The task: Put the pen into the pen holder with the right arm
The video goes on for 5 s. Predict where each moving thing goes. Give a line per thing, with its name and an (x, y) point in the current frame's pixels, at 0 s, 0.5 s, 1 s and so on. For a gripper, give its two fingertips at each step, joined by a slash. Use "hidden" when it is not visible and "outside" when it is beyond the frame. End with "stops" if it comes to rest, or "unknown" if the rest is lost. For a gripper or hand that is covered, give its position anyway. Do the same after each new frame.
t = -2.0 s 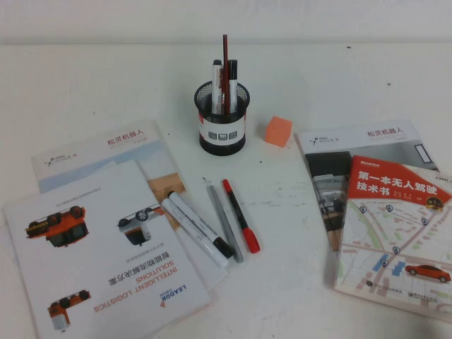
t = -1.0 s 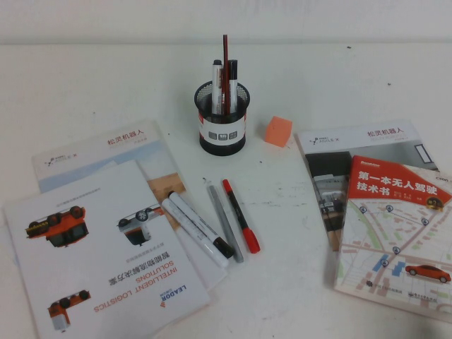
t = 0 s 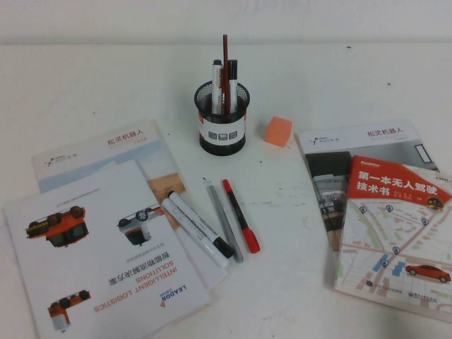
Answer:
red and black pen: (241, 215) (241, 215) (241, 215) (241, 215) (241, 215) (241, 215) (241, 215) (241, 215) (242, 215) (242, 215) (238, 187)
robot's right gripper: outside outside outside outside (373, 213)/(373, 213) (297, 204)/(297, 204) (261, 211)/(264, 209) (234, 205)/(252, 197) (236, 220)/(250, 214) (240, 220)/(247, 217) (239, 212)/(244, 209)

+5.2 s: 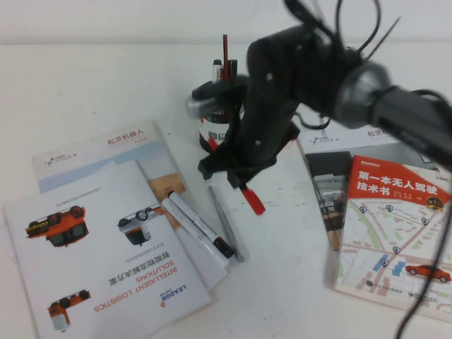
red and black pen: (236, 176) (237, 134) (237, 42) (226, 40) (224, 97) stops
robot's right gripper: (235, 182)/(240, 179) (236, 143)/(242, 140) (233, 43)/(240, 41) (224, 43)/(230, 41) (226, 71)/(237, 69) (233, 50)/(239, 49) (295, 24)/(295, 24) (397, 87)/(397, 87) (405, 174)/(405, 174) outside outside

